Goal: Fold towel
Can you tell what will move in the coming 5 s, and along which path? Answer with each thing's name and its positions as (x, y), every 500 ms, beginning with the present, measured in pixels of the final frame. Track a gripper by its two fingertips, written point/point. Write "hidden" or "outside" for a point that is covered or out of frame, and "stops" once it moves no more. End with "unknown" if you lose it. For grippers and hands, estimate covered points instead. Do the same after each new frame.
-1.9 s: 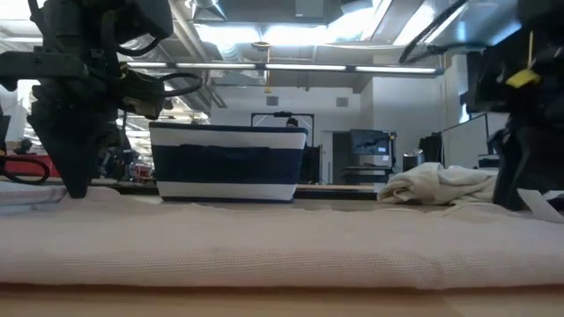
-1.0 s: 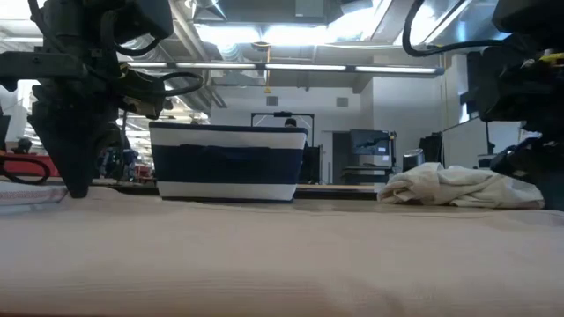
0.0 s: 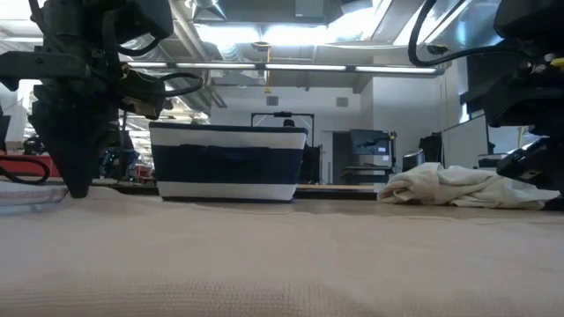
pink towel: (282, 261) (282, 259) (289, 234) (294, 226) (299, 218) (300, 213) (296, 213) (290, 217) (284, 221) stops
robot's left gripper: (81, 197)/(81, 197) (85, 189)/(85, 189) (62, 165)/(61, 165) (112, 163)/(112, 163) (135, 163)/(135, 163) (156, 162)/(156, 163) (151, 168)/(152, 171) (153, 158)/(146, 151) (75, 226)/(57, 227) (114, 174)/(99, 164) (145, 178)/(125, 175)
robot's right gripper: outside outside outside outside (560, 184)/(560, 184) (540, 186)/(540, 186) (538, 184)/(532, 176) outside/(538, 168) outside outside outside/(557, 180)

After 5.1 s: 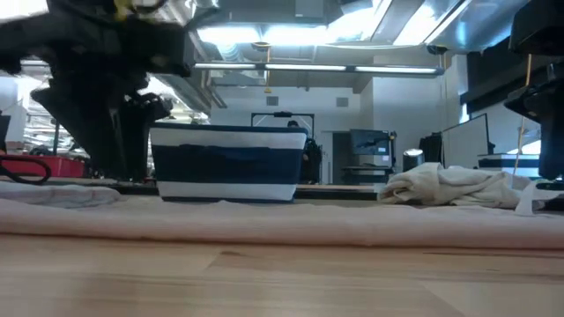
pink towel: (282, 223) (282, 223) (282, 223) (282, 223) (282, 221) (282, 214) (288, 199) (296, 185) (302, 182) (291, 194) (280, 208)
robot's left gripper: (141, 180)/(121, 179) (124, 212)/(94, 220) (117, 225)/(91, 234) (116, 226)/(91, 235) (111, 227)/(94, 234) (99, 230)/(98, 230) (101, 203)/(101, 203) (146, 121)/(146, 121) (165, 101)/(165, 101) (69, 195)/(68, 196) outside
robot's right gripper: outside/(551, 178) outside/(538, 175) outside/(546, 182) outside/(557, 220) outside outside outside (502, 135)/(502, 135) (471, 109)/(471, 109) outside outside

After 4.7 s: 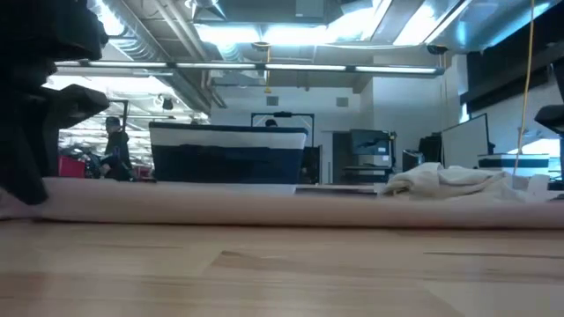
pink towel: (279, 205) (281, 210) (282, 213) (282, 213) (282, 213) (283, 212) (278, 204) (266, 197) (262, 186) (263, 181) (261, 180)
robot's left gripper: (50, 202)/(41, 204) (86, 133)/(63, 120) (239, 157)/(237, 153) (255, 196)/(253, 197) (273, 180)/(273, 180) (338, 188)/(344, 189) (336, 228)/(343, 232) (337, 229)/(344, 233) (342, 226)/(349, 230) (319, 170)/(324, 169) (214, 222)/(214, 226)
robot's right gripper: outside outside outside (558, 206)/outside (536, 220)/(541, 231) (529, 224)/(530, 224) (489, 156)/(489, 156) (420, 84)/(420, 85) (390, 66)/(390, 66) (386, 77)/(386, 78) (363, 67)/(363, 68)

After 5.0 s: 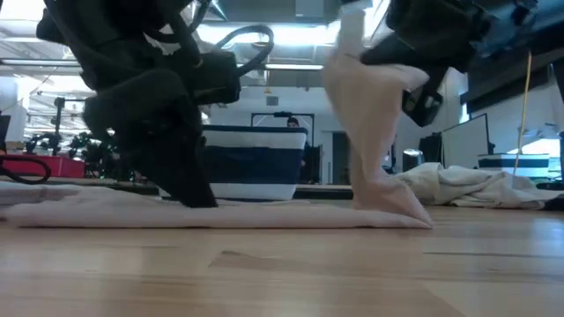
pink towel: (261, 180) (259, 180) (257, 180) (228, 192) (211, 198) (201, 205) (201, 207) (230, 208) (235, 208) (218, 202) (201, 200)
robot's left gripper: (214, 222)/(214, 226) (244, 198)/(246, 199) (120, 175)/(111, 175) (119, 220)/(111, 225) (113, 217)/(105, 222) (75, 121)/(61, 108) (140, 205)/(137, 209) (128, 188)/(126, 186) (241, 153)/(242, 148) (243, 217)/(251, 220) (227, 154)/(236, 153)
robot's right gripper: (363, 67)/(363, 68) (272, 59)/(272, 59) (268, 58)/(268, 59) (203, 101)/(203, 101) (195, 116)/(202, 129) (191, 93)/(208, 130) (276, 217)/(279, 217) (307, 222)/(305, 218) (346, 128)/(343, 131) (374, 142)/(375, 140) (401, 148)/(406, 141)

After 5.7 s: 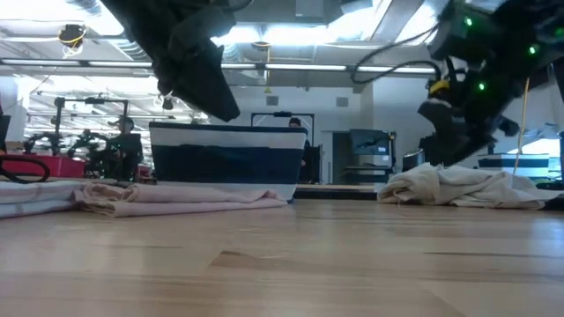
cream checked towel: (457, 187) (457, 187) (456, 188) (435, 173) (405, 137) (397, 140) (388, 144) stops
robot's left gripper: (232, 118)/(237, 116) (233, 116)/(239, 114) (237, 114)/(242, 111) (242, 107)/(248, 104) (257, 88)/(262, 81) (283, 82)/(290, 70) (314, 76)/(323, 61) (337, 86)/(347, 70) (344, 90)/(344, 90) (342, 61)/(345, 55) (317, 88)/(328, 96)
robot's right gripper: (432, 163)/(445, 164) (425, 179)/(440, 180) (416, 189)/(417, 189) (388, 113)/(388, 113) outside outside outside stops

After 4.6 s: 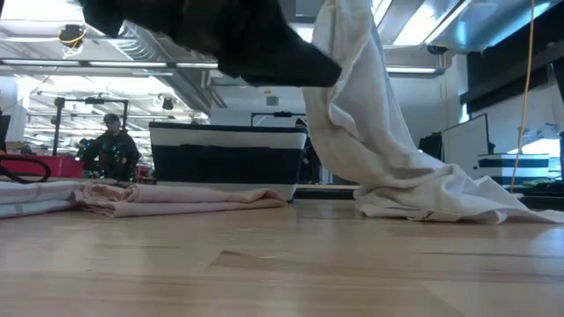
cream checked towel: (388, 144) (388, 144) (389, 144) (398, 135) (383, 133) (370, 146) (370, 146) (368, 145) (375, 97) (419, 113) (345, 116)
robot's left gripper: (336, 76)/(339, 70) (327, 87)/(339, 94) (338, 96)/(350, 104) outside outside outside outside outside outside outside outside
robot's right gripper: outside outside outside (375, 4)/(378, 8) (447, 52)/(442, 55) outside outside/(559, 241) (561, 234)/(560, 233) outside outside outside

